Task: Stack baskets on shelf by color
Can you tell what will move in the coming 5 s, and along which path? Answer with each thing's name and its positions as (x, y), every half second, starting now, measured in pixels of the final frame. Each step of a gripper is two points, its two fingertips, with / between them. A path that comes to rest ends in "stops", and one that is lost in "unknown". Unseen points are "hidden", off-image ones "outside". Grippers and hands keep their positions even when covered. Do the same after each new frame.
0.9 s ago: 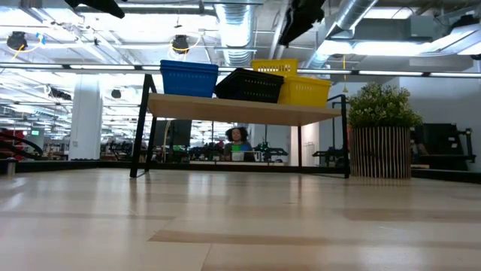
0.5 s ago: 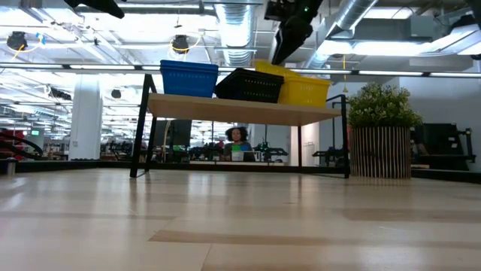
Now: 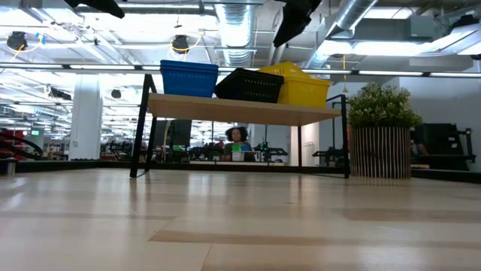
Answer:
yellow plastic basket: (284, 79) (284, 79) (284, 75) (285, 55) (297, 57) (292, 62) (293, 68) (300, 81) (304, 88) stops
robot's left gripper: (123, 18)/(127, 2) (123, 18)/(127, 2) (123, 18)/(127, 2) (122, 18)/(125, 2) (123, 18)/(127, 2) (123, 18)/(127, 2) (123, 18)/(127, 2) (123, 18)/(127, 2) (130, 3)/outside (113, 12)/outside (103, 5)/outside
robot's right gripper: (274, 44)/(275, 47) (266, 69)/(269, 70) (277, 76)/(277, 76) (290, 42)/(290, 42) (306, 50)/(306, 50) (302, 56)/(301, 56) (302, 62)/(300, 62) (305, 64)/(302, 65) (304, 24)/(302, 27) outside (340, 3)/(336, 9)

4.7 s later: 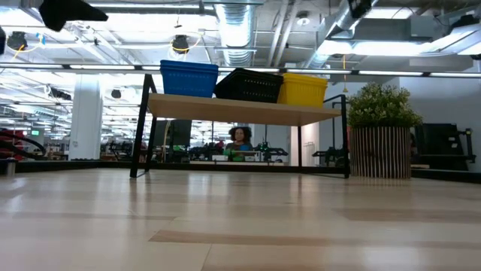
robot's left gripper: (108, 18)/outside (98, 3)/outside (82, 12)/outside (41, 16)/outside outside outside outside (39, 9)/outside stops
robot's right gripper: outside (340, 14)/(336, 20) (348, 24)/(344, 30) (356, 45)/(352, 50) (358, 14)/(355, 21) (379, 11)/(375, 18) (364, 70)/(363, 74) (365, 68)/(364, 73) (366, 80)/(364, 85) (366, 88)/(365, 93) (366, 88)/(365, 93)

